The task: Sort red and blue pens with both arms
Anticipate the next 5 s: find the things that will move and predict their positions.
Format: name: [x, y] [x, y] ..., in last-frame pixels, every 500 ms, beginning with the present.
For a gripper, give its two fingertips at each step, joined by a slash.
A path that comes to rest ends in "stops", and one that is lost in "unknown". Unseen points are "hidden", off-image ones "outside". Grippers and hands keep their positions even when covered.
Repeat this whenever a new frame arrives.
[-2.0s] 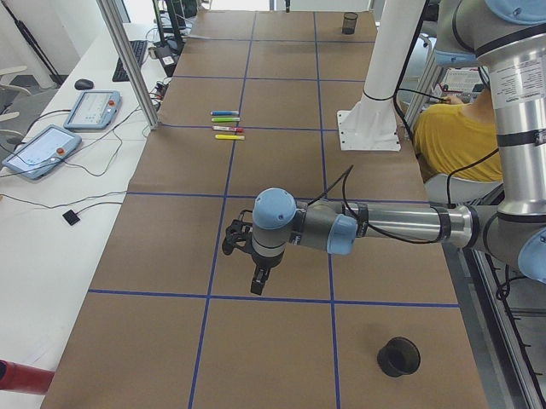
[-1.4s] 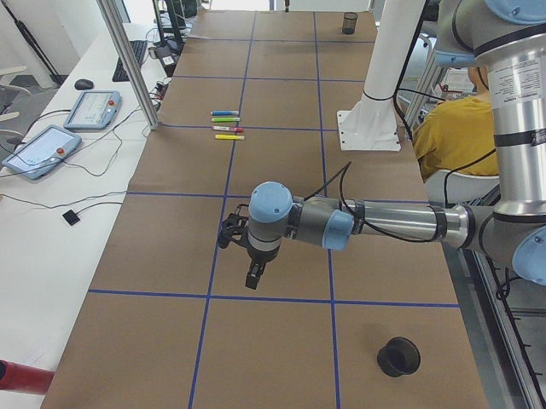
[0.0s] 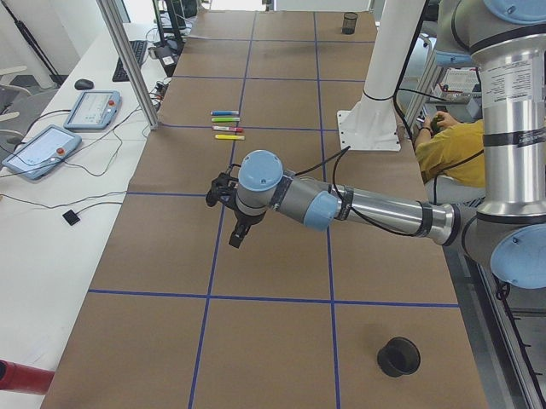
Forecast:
left gripper: [267, 10]/[267, 9] [261, 21]/[261, 20] [256, 33]/[256, 31] [252, 42]/[252, 40] [252, 44]/[252, 42] [252, 46]/[252, 44] stops
right gripper: [233, 247]/[235, 244] [232, 217]/[233, 214] [234, 181]/[234, 178] [235, 151]/[235, 149] [235, 146]/[235, 141] [234, 140]/[235, 134] [234, 135]/[235, 128] [238, 134]/[239, 127] [241, 133]/[243, 126] stops

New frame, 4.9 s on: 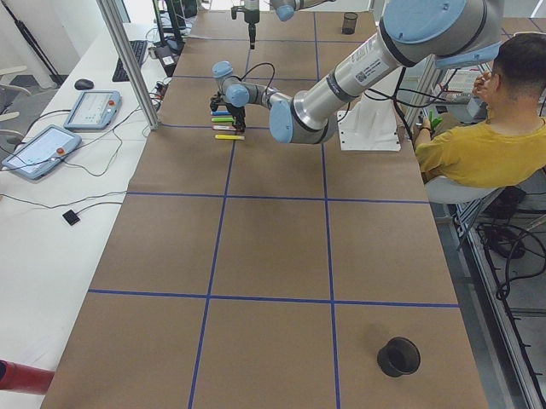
red and white marker: [228, 129] [228, 124] [231, 121] [239, 121] [248, 121] [264, 135] [287, 162] [317, 205] [347, 247] [375, 289] [393, 324]
right gripper: [241, 131]/[241, 129] [241, 127]/[241, 124] [245, 124]/[245, 121] [254, 124]/[254, 121] [264, 124]/[264, 121] [281, 139]/[282, 135] [306, 167]/[306, 163] [338, 209]/[340, 205] [371, 251]/[373, 246] [401, 293]/[402, 288] [420, 328]/[422, 323]

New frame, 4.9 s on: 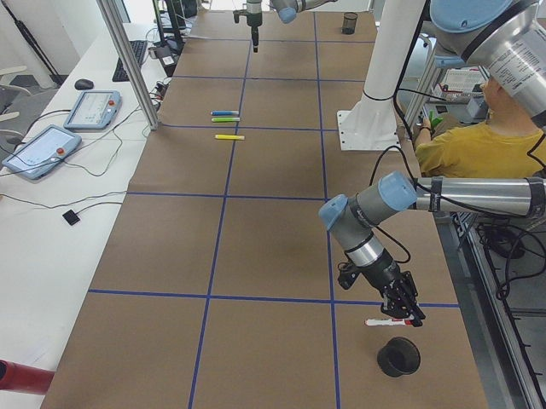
red and white marker: [391, 322] [402, 335] [413, 348] [417, 353] [419, 355] [421, 357] [414, 357] [407, 356] [402, 356] [400, 354] [398, 353]
right gripper: [418, 325]/[420, 320] [431, 340]/[433, 334] [444, 354]/[446, 349] [449, 359]/[451, 354] [451, 362]/[453, 356] [454, 365]/[455, 358] [454, 368]/[457, 352] [454, 371]/[458, 346] [446, 366]/[451, 335] [427, 351]/[434, 318] [407, 335]/[416, 302]

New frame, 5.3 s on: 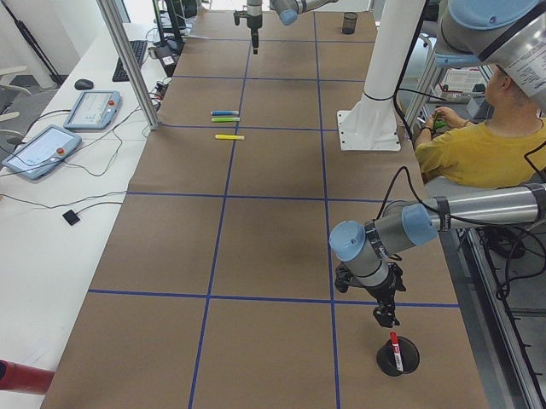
left gripper: [255, 55]/[255, 53] [254, 57]/[254, 55] [253, 59]/[253, 57] [251, 64]/[251, 61] [243, 80]/[245, 73] [234, 96]/[239, 85] [234, 103]/[238, 92] [234, 111]/[237, 100] [235, 114]/[238, 106] [237, 115]/[238, 109] [238, 115]/[239, 111]
right gripper: [395, 325]/[404, 291] [362, 316]/[368, 292] [328, 307]/[332, 294] [300, 299]/[302, 295] [294, 296]/[296, 292] [288, 292]/[289, 288] [287, 292]/[289, 288] stops

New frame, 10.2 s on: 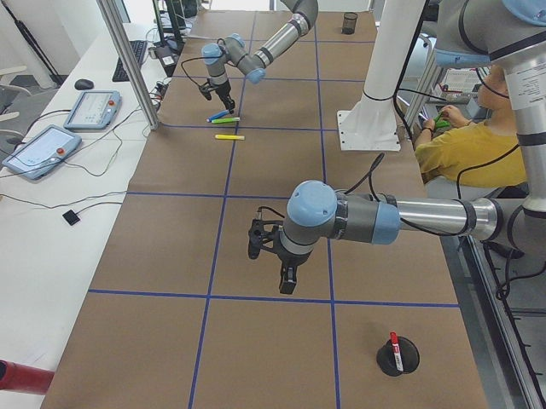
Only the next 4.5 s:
blue marker: [219, 114] [219, 114] [219, 114] [222, 107] [228, 92] [240, 69] [257, 39] [274, 9] [296, 5] [317, 1]
left gripper: [231, 113]/[233, 107] [231, 113]/[232, 108] [231, 112]/[231, 108] [234, 104]/[234, 101] [241, 89]/[241, 86] [252, 66]/[252, 62] [268, 34]/[268, 31] [283, 3]/[283, 0] outside outside

